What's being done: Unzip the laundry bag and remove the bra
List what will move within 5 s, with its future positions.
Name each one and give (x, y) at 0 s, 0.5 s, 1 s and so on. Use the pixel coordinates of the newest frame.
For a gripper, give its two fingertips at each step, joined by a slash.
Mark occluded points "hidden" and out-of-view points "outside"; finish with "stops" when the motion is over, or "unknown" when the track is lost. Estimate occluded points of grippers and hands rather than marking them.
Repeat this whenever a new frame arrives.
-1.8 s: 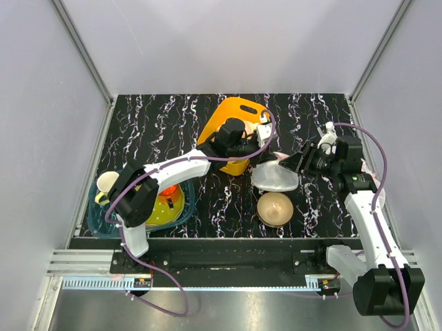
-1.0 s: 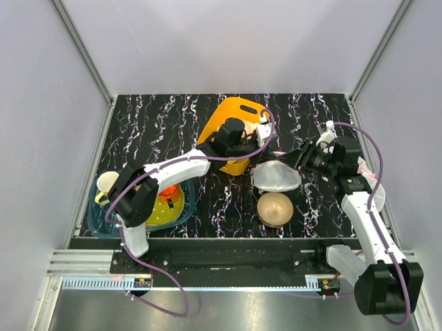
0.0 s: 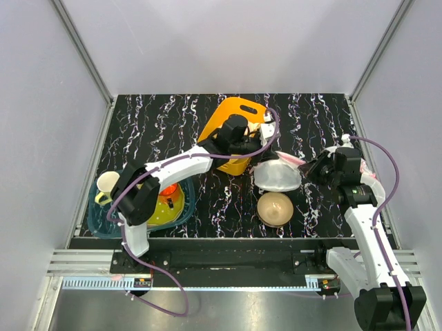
white mesh laundry bag with pink trim: (278, 172) (277, 172) (277, 172) (277, 172) (273, 171) (267, 167) (268, 164) (272, 163) stops
robot's left gripper: (279, 157)/(279, 157) (284, 140)/(289, 161) (295, 142)/(298, 164) (286, 152)/(288, 167) (280, 154)/(280, 154) (267, 146)/(267, 146) (268, 138)/(268, 138) stops
robot's right gripper: (300, 167)/(300, 167) (299, 163)/(299, 163) (297, 163)/(297, 163) (297, 163)/(297, 163) (303, 163)/(303, 163) (307, 168)/(307, 168) (296, 141)/(306, 146) (283, 154)/(290, 157) (280, 150)/(286, 152) (281, 145)/(284, 147) (285, 148)/(285, 148)

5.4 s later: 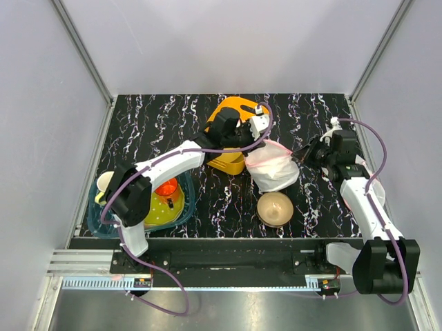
white mesh laundry bag with pink trim: (272, 166) (270, 166) (272, 162) (275, 162) (275, 164) (281, 161) (284, 159) (289, 159) (293, 162) stops
white bra: hidden hidden (264, 170) (269, 172) (273, 177) (280, 177) (281, 176) (282, 174) (280, 166) (276, 146) (244, 110)
robot's left gripper: (265, 144)/(265, 144) (262, 143)/(262, 143) (264, 133)/(264, 133) (269, 132)/(269, 132) (256, 117)/(271, 135) (254, 163)/(269, 176) (267, 162)/(282, 173) (271, 170)/(277, 175) (282, 162)/(282, 162) (286, 126)/(286, 126) (251, 86)/(251, 86)
robot's right gripper: (294, 155)/(294, 155) (297, 155)/(302, 157) (283, 141)/(305, 137) (268, 143)/(284, 133) (279, 144)/(279, 144) (289, 154)/(289, 154) (296, 148)/(296, 148) (304, 148)/(304, 148) (311, 151)/(311, 151) (311, 155)/(311, 155) (311, 156)/(311, 156)

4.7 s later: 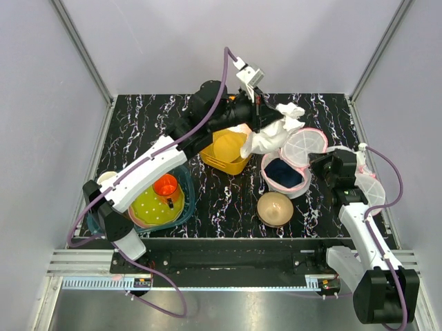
white mesh laundry bag with pink trim: (294, 163) (294, 163) (294, 163) (294, 163) (294, 163) (295, 163) (295, 165) (290, 162) (284, 159) (280, 159) (278, 163)
white bra: (273, 132) (239, 114) (232, 138) stops
navy blue bra: (283, 173) (283, 173) (283, 173) (283, 173) (284, 174) (285, 175) (285, 173) (280, 156) (275, 143) (273, 137) (295, 122)
robot's left gripper: (282, 114)/(282, 114) (241, 86)/(241, 86) (240, 119)/(258, 125) (282, 163)/(294, 170) (278, 165)/(291, 174) (285, 178)/(285, 178) (282, 155)/(282, 155) (280, 116)/(280, 116) (276, 70)/(276, 70) (288, 70)/(288, 70) (305, 76)/(305, 76)
robot's right gripper: (311, 155)/(311, 155) (311, 156)/(311, 156) (309, 155)/(309, 155) (309, 155)/(309, 155) (310, 155)/(310, 155) (312, 155)/(312, 155) (311, 159)/(311, 159) (311, 160)/(311, 160) (311, 159)/(311, 159) (307, 159)/(307, 159) (297, 158)/(297, 158)

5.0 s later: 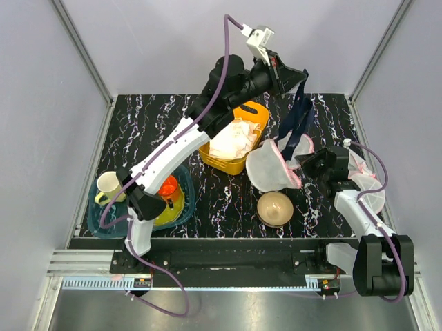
white mesh laundry bag with pink trim: (278, 163) (277, 160) (278, 164) (280, 164) (286, 163) (288, 163) (288, 164) (288, 164) (294, 156) (301, 149) (300, 153)
navy blue bra: (296, 121) (297, 120) (291, 130) (292, 126) (252, 104) (229, 96) (247, 95) (241, 119) (242, 124) stops
robot's left gripper: (305, 74)/(305, 74) (295, 56)/(295, 56) (306, 62)/(306, 62) (303, 66)/(303, 66) outside (233, 17)/(233, 17) (234, 68)/(234, 68) (217, 101)/(218, 101) (213, 115)/(231, 115) (197, 119)/(219, 122) (168, 138)/(192, 140)
robot's right gripper: (297, 158)/(297, 158) (298, 157)/(298, 157) (305, 142)/(305, 142) (303, 155)/(303, 155) (310, 156)/(310, 156) (311, 158)/(311, 158) (312, 157)/(312, 157) (311, 159)/(311, 159) (317, 148)/(317, 148) (316, 113)/(333, 129) (328, 138)/(348, 154)

